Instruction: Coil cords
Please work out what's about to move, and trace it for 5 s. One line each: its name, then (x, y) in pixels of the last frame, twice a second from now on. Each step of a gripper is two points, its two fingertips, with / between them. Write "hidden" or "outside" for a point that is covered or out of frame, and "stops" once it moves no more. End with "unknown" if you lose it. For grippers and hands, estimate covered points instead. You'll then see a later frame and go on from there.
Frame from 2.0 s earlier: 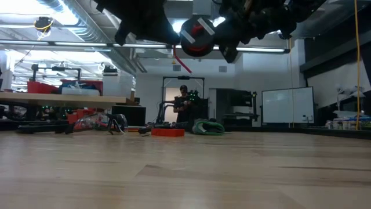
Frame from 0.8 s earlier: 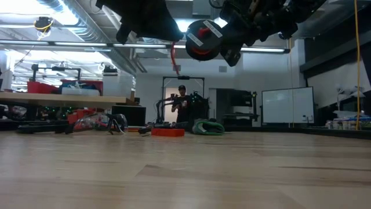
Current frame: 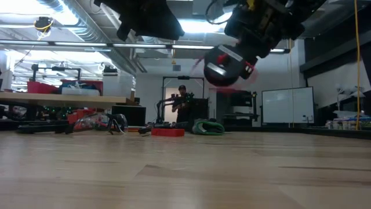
black spool with white labels: (224, 66) (225, 67) (217, 43) (208, 20) (208, 6) (216, 0) (219, 0) (216, 0) (213, 0) (211, 0) (210, 0)
red cord: (227, 77) (243, 97) (235, 79) (226, 60) (226, 52) (238, 30) (238, 35) (235, 36) stops
robot's left gripper: (179, 38)/(183, 35) (182, 39)/(186, 35) (183, 80)/(187, 77) (183, 91)/(186, 89) (183, 93)/(185, 91) (183, 93)/(185, 91) (184, 92)/(187, 91) (198, 71)/(200, 67) (193, 66)/(195, 61) (194, 65)/(196, 60) (201, 54)/(203, 48)
robot's right gripper: (226, 64)/(226, 64) (231, 69)/(231, 69) (217, 42)/(217, 42) (213, 23)/(213, 23) (212, 5)/(212, 6) outside outside outside outside outside outside

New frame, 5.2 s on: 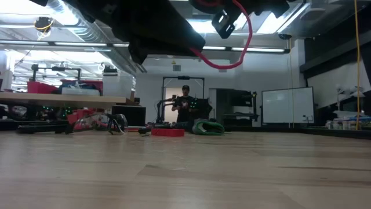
black spool with white labels: (209, 0) (209, 0) (228, 12) (245, 44) (255, 66) (255, 66) (248, 75) (243, 66) (245, 65) (246, 67) (238, 69)
red cord: (231, 37) (228, 42) (232, 55) (239, 69) (245, 78) (244, 79) (236, 78) (239, 70) (238, 72) (238, 76) (233, 75)
robot's left gripper: (201, 54)/(203, 49) (189, 73)/(189, 72) (177, 85)/(177, 85) (173, 58)/(173, 58) (175, 64)/(175, 64) (179, 59)/(179, 59) (182, 41)/(182, 41) (185, 45)/(185, 45) (183, 57)/(183, 57) (180, 63)/(180, 63) (179, 63)/(179, 63)
robot's right gripper: outside outside (227, 7)/(227, 8) (248, 57)/(248, 57) (255, 59)/(254, 59) (255, 62)/(255, 63) (248, 72)/(248, 72) (245, 70)/(245, 70) (247, 57)/(247, 58) (245, 64)/(245, 64) (249, 66)/(249, 67)

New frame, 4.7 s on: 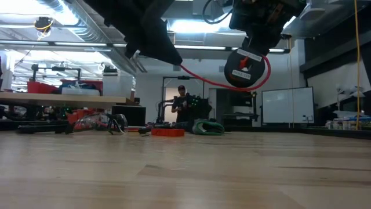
black spool with white labels: (245, 67) (233, 70) (222, 72) (200, 72) (176, 54) (172, 35) (191, 16) (212, 31) (217, 36) (212, 42) (211, 42)
red cord: (238, 77) (229, 75) (221, 73) (202, 71) (177, 56) (172, 38) (191, 26) (207, 37) (213, 40) (208, 45) (208, 45)
robot's left gripper: (180, 63)/(180, 63) (178, 55)/(178, 55) (188, 38)/(188, 38) (197, 19)/(197, 19) (200, 26)/(200, 26) (193, 37)/(193, 37) (179, 52)/(179, 52) (181, 42)/(181, 42) (191, 33)/(191, 33) (194, 29)/(195, 29) (192, 34)/(192, 34)
robot's right gripper: (245, 64)/(245, 64) (254, 74)/(254, 74) (244, 83)/(244, 83) (207, 72)/(207, 73) (182, 49)/(182, 49) (181, 38)/(181, 38) (195, 21)/(195, 21) (213, 34)/(213, 34) (219, 38)/(219, 38) (213, 46)/(213, 46) (213, 43)/(213, 43)

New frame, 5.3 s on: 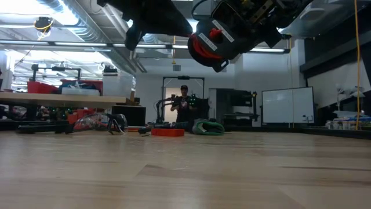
black spool with white labels: (212, 42) (210, 41) (209, 39) (205, 39) (202, 39) (183, 40) (173, 30) (170, 24) stops
red cord: (208, 46) (212, 43) (215, 43) (218, 50) (220, 56) (200, 63) (187, 47) (188, 36) (181, 36) stops
robot's left gripper: (192, 35)/(192, 35) (191, 37)/(193, 33) (193, 43)/(196, 39) (194, 40)/(195, 40) (189, 43)/(189, 43) (171, 34)/(171, 34) (162, 23)/(162, 23) (161, 16)/(161, 16) stops
robot's right gripper: (213, 44)/(213, 44) (212, 43)/(212, 43) (210, 40)/(210, 40) (210, 40)/(209, 40) (208, 34)/(202, 43) (200, 18)/(196, 27) (229, 37)/(226, 47) (210, 50)/(209, 55) (206, 52)/(208, 55) (204, 52)/(206, 53) (240, 68)/(239, 68)

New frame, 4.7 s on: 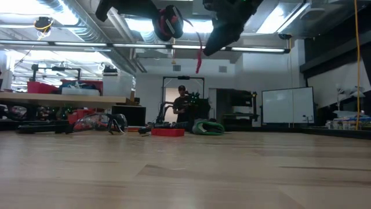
black spool with white labels: (168, 23) (168, 23) (168, 23) (170, 21) (179, 15) (195, 9) (205, 5) (206, 2) stops
red cord: (182, 35) (181, 35) (181, 36) (183, 33) (192, 27) (208, 22) (218, 20) (220, 19) stops
robot's left gripper: (159, 15)/(159, 15) (159, 15)/(159, 15) (159, 15)/(159, 15) (159, 15)/(159, 15) (166, 7)/(166, 7) (183, 6)/(183, 6) (192, 1)/(192, 1) outside stops
robot's right gripper: (206, 53)/(208, 55) (249, 59)/(248, 59) (283, 21)/(283, 23) (275, 26)/(273, 33) (257, 51)/(256, 58) (240, 56)/(239, 63) (234, 41)/(232, 49) (233, 43)/(232, 51) (235, 54)/(235, 62) (235, 51)/(234, 60) (234, 50)/(234, 59)

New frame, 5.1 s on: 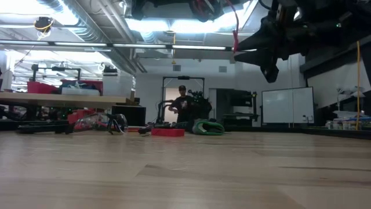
black spool with white labels: (206, 2) (206, 2) (206, 3) (206, 3) (207, 10) (208, 16) (202, 13) (196, 10) (184, 6) (154, 0) hidden
red cord: (220, 17) (220, 18) (220, 19) (220, 20) (215, 19) (211, 17) (215, 19) (220, 22) (210, 33) (169, 74) (220, 78)
robot's left gripper: outside outside outside (193, 0)/(193, 0) (193, 7)/(193, 7) (196, 13)/(196, 13) (195, 3)/(195, 3) (188, 10)/(188, 10) outside outside outside
robot's right gripper: (234, 50)/(234, 59) (234, 46)/(233, 55) (226, 57)/(226, 58) (225, 52)/(225, 52) (215, 36)/(215, 36) (208, 39)/(208, 39) (218, 34)/(218, 34) (231, 59)/(231, 61) (233, 53)/(230, 66) (247, 58)/(241, 73) (230, 9)/(220, 24)

